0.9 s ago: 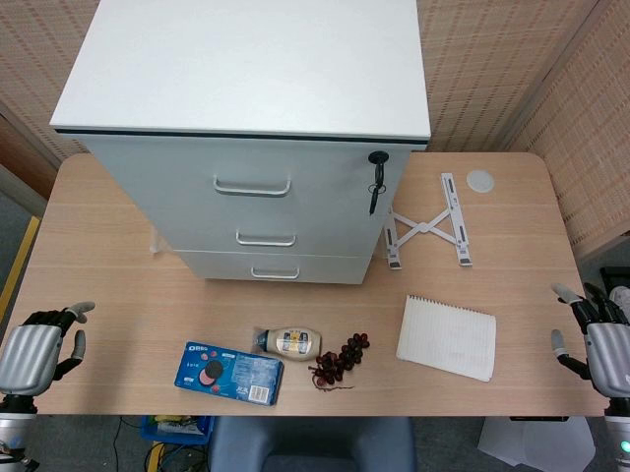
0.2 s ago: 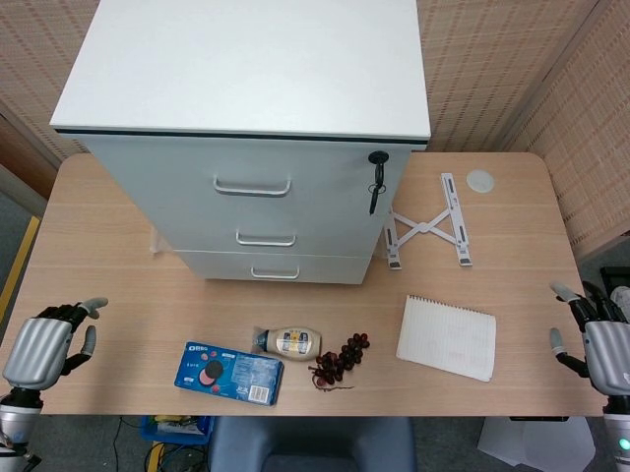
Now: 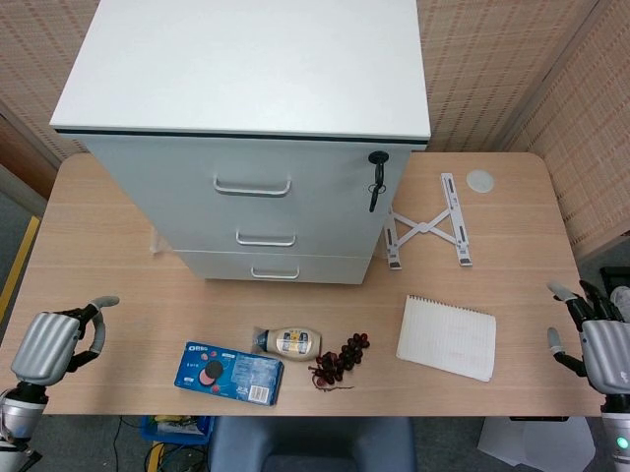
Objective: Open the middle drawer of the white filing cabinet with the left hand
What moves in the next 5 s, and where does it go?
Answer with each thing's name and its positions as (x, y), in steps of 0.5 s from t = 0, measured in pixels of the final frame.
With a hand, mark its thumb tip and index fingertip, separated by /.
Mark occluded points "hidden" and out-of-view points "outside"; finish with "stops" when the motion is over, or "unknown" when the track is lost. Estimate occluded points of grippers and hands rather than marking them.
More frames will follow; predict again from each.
white middle drawer: (266, 231) (266, 231) (266, 231) (266, 231) (266, 231) (266, 231) (266, 232) (265, 238) (264, 246) (264, 250) (263, 255)
left robot hand: (97, 315)/(118, 300) (140, 320)/(163, 291) (180, 306)/(208, 279) (203, 282)/(231, 256) (222, 268)/(249, 241) (234, 264)/(261, 238) (237, 265)/(264, 240) (237, 272)/(264, 250) (234, 285)/(263, 265) (234, 297)/(264, 276) (231, 307)/(261, 285)

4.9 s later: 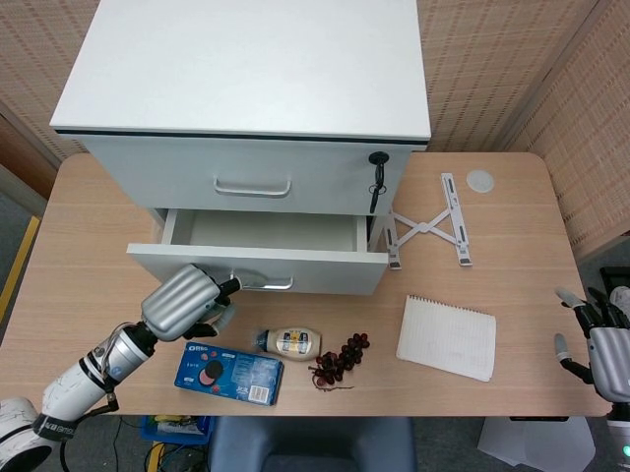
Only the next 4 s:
left robot hand: (233, 306)/(263, 284) (224, 312)/(255, 290) (217, 316)/(249, 294) (212, 321)/(244, 298) (209, 325)/(240, 303) (202, 322)/(234, 297) (182, 326)/(206, 314) (137, 326)/(149, 329) (81, 322)/(93, 322)
right robot hand: (558, 335)/(556, 289) (557, 334)/(555, 288) (557, 334)/(555, 288) (558, 334)/(556, 288) (558, 334)/(556, 288) (558, 334)/(556, 288) (555, 333)/(552, 287) (551, 331)/(548, 286) (546, 329)/(543, 285)

